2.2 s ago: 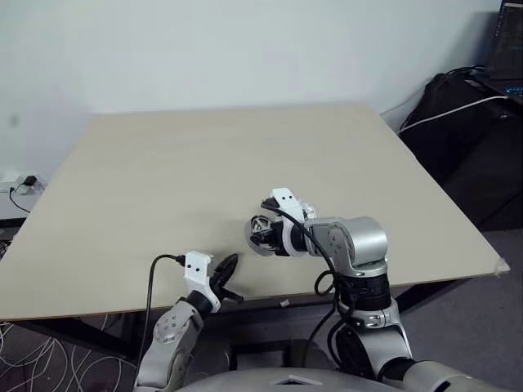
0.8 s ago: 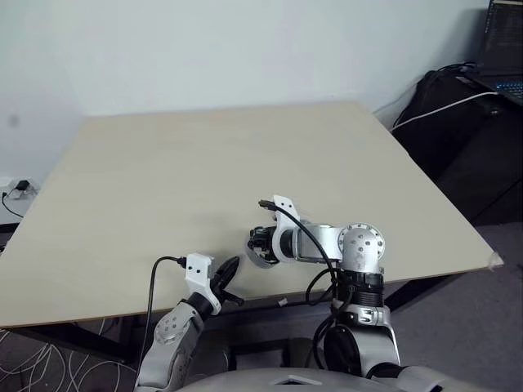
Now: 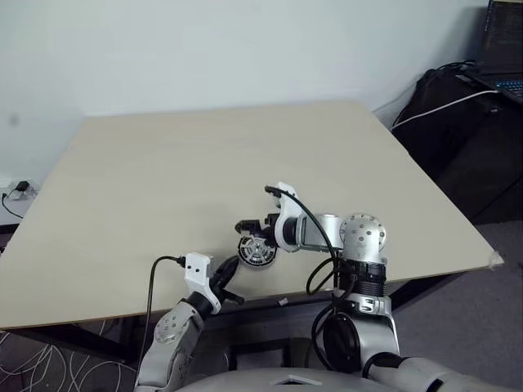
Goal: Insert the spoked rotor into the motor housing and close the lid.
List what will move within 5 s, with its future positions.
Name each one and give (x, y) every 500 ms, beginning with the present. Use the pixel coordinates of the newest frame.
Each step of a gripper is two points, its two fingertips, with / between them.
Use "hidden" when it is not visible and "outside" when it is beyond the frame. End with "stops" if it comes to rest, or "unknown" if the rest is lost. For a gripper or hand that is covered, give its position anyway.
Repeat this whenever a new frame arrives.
grey housing lid: (292, 232) (293, 232) (295, 232) (295, 232) (295, 231) (288, 229) (282, 229) (277, 234) (270, 242) (264, 249) (263, 249)
right gripper: (235, 227)/(250, 239) (269, 222)/(279, 228) (303, 217)/(309, 216) (303, 224)/(307, 221) (288, 225)/(293, 222) (271, 220)/(275, 217) (263, 216)/(267, 213) (259, 229)/(263, 226) (249, 239)/(253, 236) (242, 245)/(246, 241) (247, 238)/(252, 229)

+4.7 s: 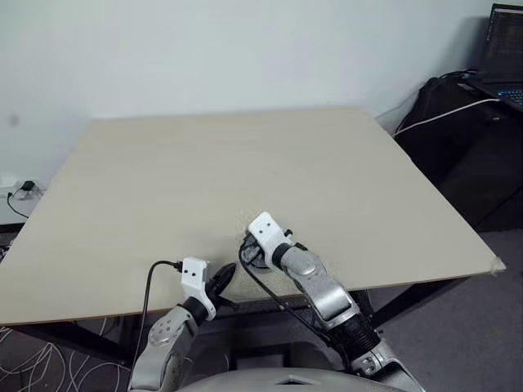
right gripper: (244, 241)/(249, 235) (249, 236)/(254, 225) (248, 257)/(258, 229) (255, 259)/(263, 232) (257, 260)/(265, 235) (257, 259)/(265, 236) (257, 261)/(266, 238) (254, 258)/(266, 237) stops

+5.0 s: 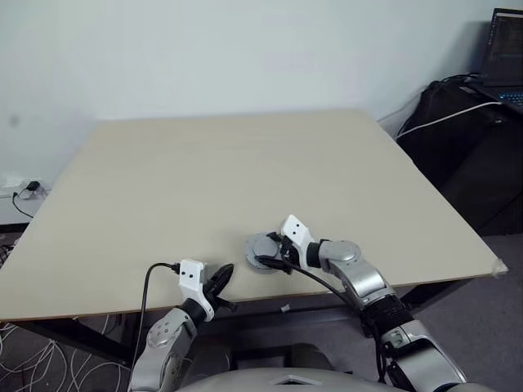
left gripper: (233, 263)/(235, 265) (233, 263)/(234, 264) (232, 262)/(234, 264) (239, 241)/(241, 244) (246, 239)/(246, 241) (252, 245)/(252, 248) (254, 247)/(254, 249) (256, 247)/(256, 249) (258, 247)/(258, 250) stops
right gripper: (255, 257)/(266, 235) (256, 258)/(267, 235) (258, 259)/(267, 235) (257, 259)/(267, 236) (256, 260)/(266, 236) (256, 260)/(267, 236) (256, 260)/(268, 237) (257, 261)/(270, 238) (270, 253)/(279, 246) (280, 248)/(285, 255) (278, 253)/(284, 258)

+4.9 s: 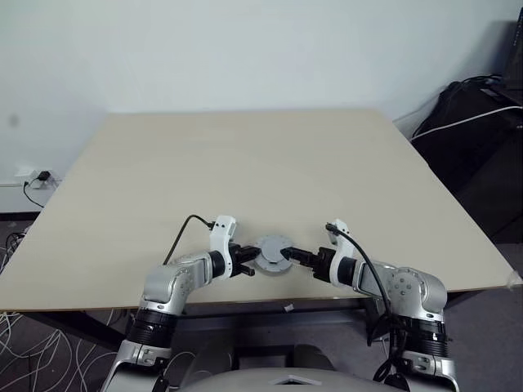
grey motor housing: (274, 256) (275, 254) (269, 252) (264, 246) (267, 242) (267, 240) (265, 239) (264, 239) (262, 221) (253, 210) (230, 228)
grey housing lid: (274, 253) (275, 252) (269, 248) (264, 240) (267, 239) (266, 235) (264, 236) (263, 238) (261, 219) (253, 207) (230, 225)
left gripper: (261, 248)/(261, 251) (260, 248)/(260, 251) (257, 248)/(257, 251) (249, 245)/(249, 247) (257, 248)/(257, 251) (256, 248)/(256, 250) (260, 232)/(260, 235) (265, 213)/(266, 217) (229, 229)/(229, 240) (223, 235)/(225, 251) (227, 228)/(231, 249)
right gripper: (280, 251)/(285, 256) (270, 262)/(278, 265) (271, 245)/(282, 258) (260, 245)/(270, 260) (262, 240)/(275, 256) (268, 243)/(275, 253) (269, 244)/(275, 253) (269, 244)/(275, 254) (267, 227)/(273, 238) (258, 217)/(266, 229) (240, 235)/(248, 247)

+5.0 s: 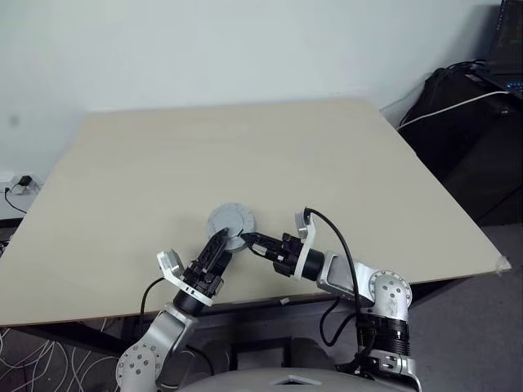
grey motor housing: (230, 228) (228, 238) (222, 237) (215, 236) (185, 223) (165, 215) (175, 211) (174, 218) stops
grey housing lid: (230, 225) (228, 235) (222, 234) (215, 233) (185, 221) (165, 213) (175, 209) (174, 215) stops
left gripper: (227, 228)/(231, 249) (225, 228)/(226, 245) (218, 229)/(220, 244) (211, 229)/(213, 244) (181, 217)/(184, 230) (162, 208)/(164, 221) (171, 201)/(173, 217) (166, 202)/(169, 225) (156, 223)/(164, 241) (178, 231)/(204, 240) (195, 235)/(226, 244)
right gripper: (240, 235)/(248, 247) (238, 244)/(245, 255) (241, 240)/(250, 252) (244, 236)/(254, 249) (248, 239)/(255, 250) (249, 242)/(255, 251) (248, 242)/(254, 251) (249, 241)/(255, 251) (251, 241)/(260, 247) (260, 243)/(281, 234) (266, 250)/(293, 234)

